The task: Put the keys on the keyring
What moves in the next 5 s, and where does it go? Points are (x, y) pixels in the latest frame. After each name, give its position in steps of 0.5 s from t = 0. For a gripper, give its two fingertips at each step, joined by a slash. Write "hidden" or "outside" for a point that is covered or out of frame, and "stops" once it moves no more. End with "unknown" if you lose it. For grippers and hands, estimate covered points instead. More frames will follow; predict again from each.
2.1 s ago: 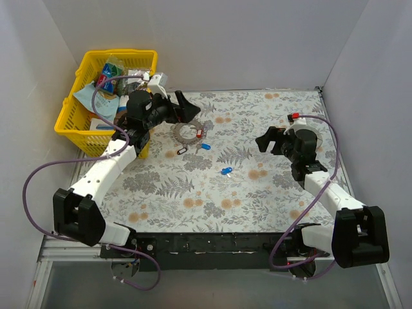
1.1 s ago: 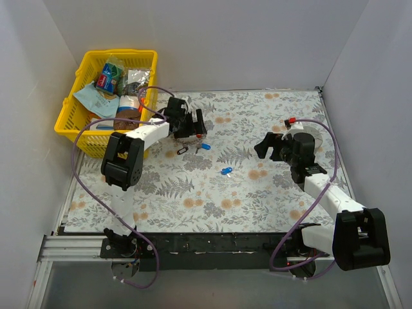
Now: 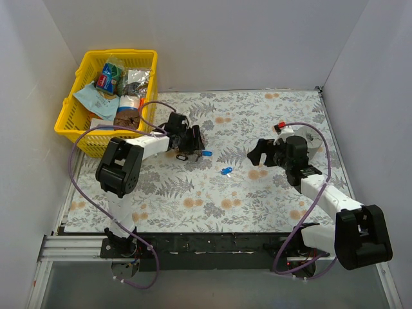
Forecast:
large metal keyring with tagged keys: (190, 140) (189, 144) (188, 147) (188, 147) (188, 147) (188, 147) (188, 147) (188, 154) (187, 159) (187, 164) (187, 165)
robot's left gripper: (194, 151)/(204, 149) (184, 140)/(205, 139) (173, 121)/(195, 117) (179, 133)/(201, 131) (189, 132)/(209, 131) (186, 148)/(207, 146) (188, 154)/(208, 153) (188, 168)/(209, 167) (186, 147)/(208, 145) (168, 147)/(188, 141) (166, 159)/(187, 153)
robot's right gripper: (248, 154)/(265, 153) (242, 155)/(259, 152) (242, 154)/(258, 151) (242, 154)/(258, 151) (242, 156)/(259, 152) (242, 157)/(259, 154) (242, 160)/(259, 156) (240, 162)/(256, 158) (236, 163)/(252, 159) (234, 165)/(249, 160) (235, 166)/(250, 161)

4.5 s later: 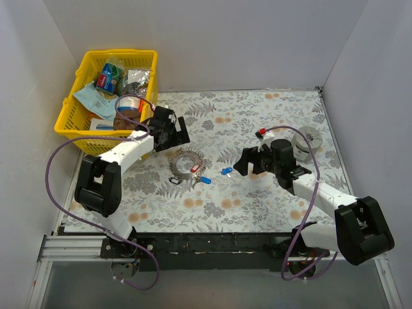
large metal keyring with tagged keys: (187, 165) (187, 165) (190, 166) (195, 167) stops
robot's left gripper: (167, 148)/(188, 141) (167, 159)/(187, 153) (174, 159)/(194, 154) (178, 154)/(198, 151) (177, 151)/(197, 147) (175, 155)/(195, 150) (174, 158)/(194, 153) (176, 158)/(195, 153) (170, 153)/(190, 148) (169, 153)/(188, 149) (171, 165)/(191, 161)
robot's right gripper: (234, 165)/(249, 161) (235, 166)/(250, 161) (234, 166)/(250, 161) (232, 164)/(247, 159) (213, 161)/(228, 155) (208, 164)/(222, 159) (209, 175)/(221, 170) (206, 174)/(217, 168) (208, 163)/(223, 156) (207, 158)/(216, 156) (210, 166)/(213, 166)

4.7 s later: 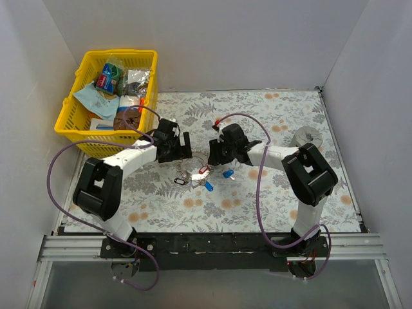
robot's left gripper: (171, 160)/(191, 156) (172, 167)/(192, 163) (172, 164)/(192, 161) (172, 159)/(191, 157) (180, 160)/(198, 160) (182, 161)/(200, 161) (185, 148)/(203, 146) (186, 152)/(202, 149) (187, 157)/(201, 155) (186, 160)/(201, 157) (185, 164)/(200, 161)
robot's right gripper: (208, 162)/(215, 160) (210, 172)/(211, 172) (213, 176)/(214, 176) (209, 168)/(213, 166) (212, 168)/(223, 163) (215, 165)/(226, 160) (212, 167)/(222, 162) (210, 169)/(219, 165) (213, 173)/(219, 170) (214, 176)/(220, 174) (206, 178)/(211, 174)

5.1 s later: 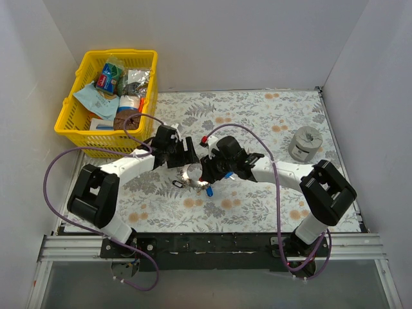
large metal keyring with tagged keys: (197, 174) (197, 174) (197, 174) (197, 174) (199, 177) (203, 182) stops
robot's left gripper: (183, 164)/(198, 161) (176, 159)/(190, 154) (177, 160)/(191, 154) (177, 160)/(191, 155) (177, 160)/(191, 155) (177, 160)/(191, 155) (179, 165)/(193, 160) (183, 169)/(197, 164) (183, 169)/(197, 164) (182, 169)/(196, 164) (179, 175)/(194, 170)
robot's right gripper: (202, 178)/(207, 174) (199, 183)/(204, 179) (198, 186)/(202, 182) (201, 183)/(201, 183) (206, 186)/(206, 186) (208, 186)/(215, 179) (215, 178)/(219, 175) (217, 184)/(217, 184) (213, 190)/(213, 190) (207, 188)/(207, 188) (215, 176)/(215, 176)

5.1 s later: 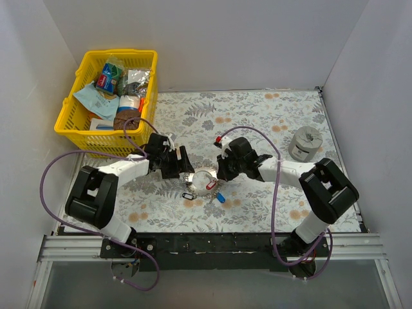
robot's left gripper: (179, 176)/(194, 171) (189, 174)/(202, 169) (194, 167)/(206, 163) (192, 166)/(206, 163) (187, 169)/(202, 166) (187, 174)/(200, 171) (188, 176)/(199, 174) (186, 181)/(196, 179) (188, 183)/(198, 180) (194, 188)/(204, 186) (187, 180)/(201, 178)
robot's right gripper: (217, 177)/(217, 177) (219, 183)/(219, 183) (218, 192)/(218, 192) (219, 187)/(219, 187) (222, 190)/(222, 190) (226, 197)/(226, 197) (221, 196)/(221, 196) (216, 181)/(216, 181) (211, 179)/(211, 179) (203, 171)/(203, 171) (208, 162)/(208, 162)

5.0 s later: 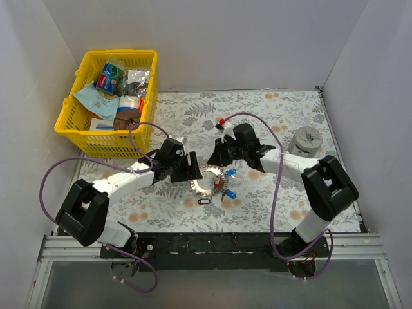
robot's left gripper: (187, 179)/(202, 177) (190, 169)/(205, 168) (194, 166)/(208, 166) (193, 172)/(204, 171) (188, 180)/(198, 178) (187, 179)/(198, 177) (186, 179)/(198, 177) (186, 180)/(198, 177) (186, 181)/(198, 178) (185, 174)/(198, 172) (185, 170)/(198, 169)
robot's right gripper: (209, 162)/(209, 162) (228, 190)/(228, 190) (224, 199)/(224, 199) (220, 193)/(220, 193) (221, 191)/(221, 191) (222, 185)/(226, 183) (219, 191)/(227, 185) (220, 191)/(228, 186) (223, 186)/(232, 181) (224, 178)/(231, 175) (223, 191)/(226, 189)

